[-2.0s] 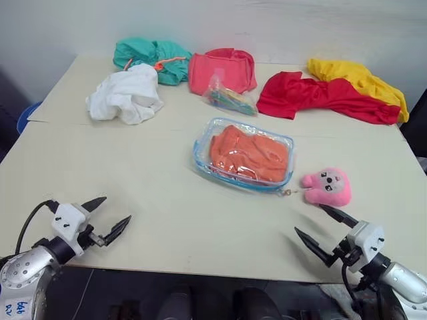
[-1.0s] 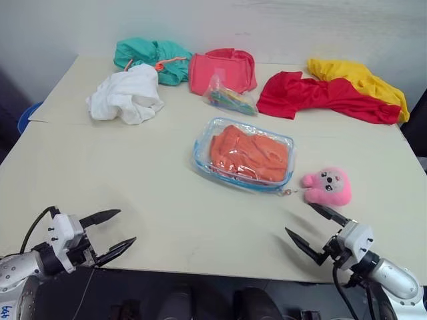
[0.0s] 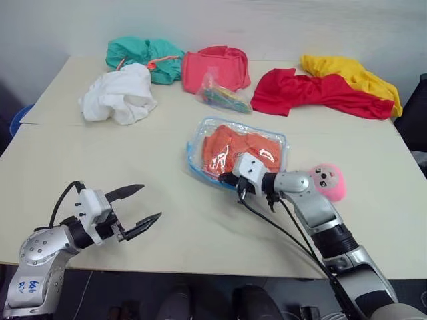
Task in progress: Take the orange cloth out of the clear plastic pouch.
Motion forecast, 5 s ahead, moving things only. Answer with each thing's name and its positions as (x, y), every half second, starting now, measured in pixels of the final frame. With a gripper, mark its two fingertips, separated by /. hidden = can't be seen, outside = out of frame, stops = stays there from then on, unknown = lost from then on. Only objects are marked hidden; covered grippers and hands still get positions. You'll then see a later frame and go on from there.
clear plastic pouch with blue trim: (238, 153) (230, 160) (230, 159) (204, 177) (209, 164) (211, 165) (208, 165) (213, 165) (211, 164) (208, 163) (206, 162)
orange cloth: (241, 154) (234, 159) (234, 157) (206, 176) (213, 163) (216, 165) (211, 165) (217, 165) (215, 164) (212, 163) (211, 161)
pink plush keychain: (322, 183) (318, 181) (316, 183) (307, 183) (308, 185) (304, 186) (300, 183) (271, 203) (244, 211) (231, 211) (224, 210)
left gripper: (145, 185)/(161, 213) (141, 184)/(160, 209) (145, 181)/(163, 207) (132, 177)/(154, 199) (130, 176)/(153, 198) (159, 183)/(177, 210) (171, 179)/(187, 209) (167, 183)/(181, 213) (185, 190)/(198, 213) (207, 198)/(218, 212) (221, 202)/(230, 211)
right gripper: (220, 175)/(218, 180) (221, 179)/(216, 198) (216, 178)/(213, 187) (203, 203)/(205, 207) (204, 190)/(204, 194) (252, 166)/(248, 189) (319, 176)/(316, 185) (288, 202)/(283, 208) (270, 192)/(266, 206) (271, 170)/(267, 195) (248, 159)/(248, 189)

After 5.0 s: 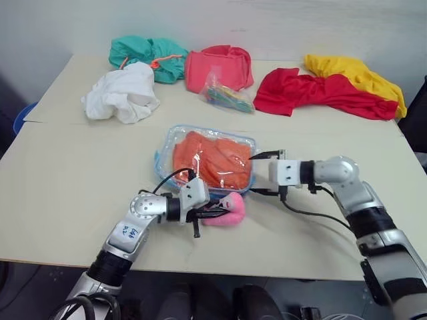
clear plastic pouch with blue trim: (206, 162) (204, 157) (211, 156) (208, 159) (205, 161) (206, 162) (209, 160) (213, 158) (220, 154) (219, 151) (214, 147)
orange cloth: (211, 161) (209, 157) (214, 156) (212, 159) (210, 162) (211, 162) (214, 160) (217, 159) (223, 155) (223, 153) (220, 149)
pink plush keychain: (224, 210) (207, 205) (152, 176) (133, 165) (115, 154) (137, 144) (146, 143) (145, 144) (148, 143) (148, 146) (146, 147)
left gripper: (221, 202)/(230, 211) (204, 196)/(213, 205) (148, 168)/(157, 172) (127, 155)/(139, 162) (106, 142)/(122, 152) (144, 144)/(150, 172) (175, 151)/(172, 175) (184, 160)/(183, 168) (199, 157)/(201, 161) (206, 161)/(209, 164) (207, 162)/(210, 165)
right gripper: (248, 159)/(248, 189) (244, 178)/(246, 181) (250, 178)/(250, 181) (257, 177)/(257, 189) (265, 176)/(264, 196) (274, 182)/(268, 216) (270, 185)/(262, 221) (252, 194)/(245, 231) (226, 180)/(220, 210) (218, 161)/(214, 182) (215, 157)/(210, 173)

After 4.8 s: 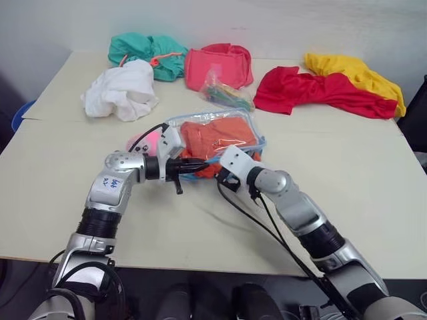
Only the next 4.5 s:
clear plastic pouch with blue trim: (213, 145) (215, 150) (216, 152) (215, 151) (214, 150) (217, 151) (219, 151) (218, 152) (216, 159) (213, 164)
orange cloth: (220, 148) (220, 151) (220, 153) (219, 152) (217, 150) (225, 172) (253, 204) (312, 194) (336, 180) (332, 183)
pink plush keychain: (146, 147) (145, 149) (144, 150) (144, 151) (144, 154) (147, 159) (148, 158) (145, 157) (141, 158) (141, 162)
left gripper: (207, 161)/(210, 165) (206, 163)/(210, 166) (206, 164)/(209, 168) (206, 164)/(210, 168) (208, 164)/(211, 168) (209, 159)/(212, 162) (206, 157)/(209, 160) (204, 162)/(207, 165) (200, 167)/(202, 177) (175, 167)/(178, 182)
right gripper: (212, 155)/(208, 171) (218, 159)/(214, 178) (217, 159)/(213, 178) (208, 154)/(205, 169) (202, 153)/(200, 161) (221, 171)/(218, 178) (272, 202)/(269, 212) (335, 200)/(333, 207) (352, 188)/(344, 200) (357, 177)/(336, 197)

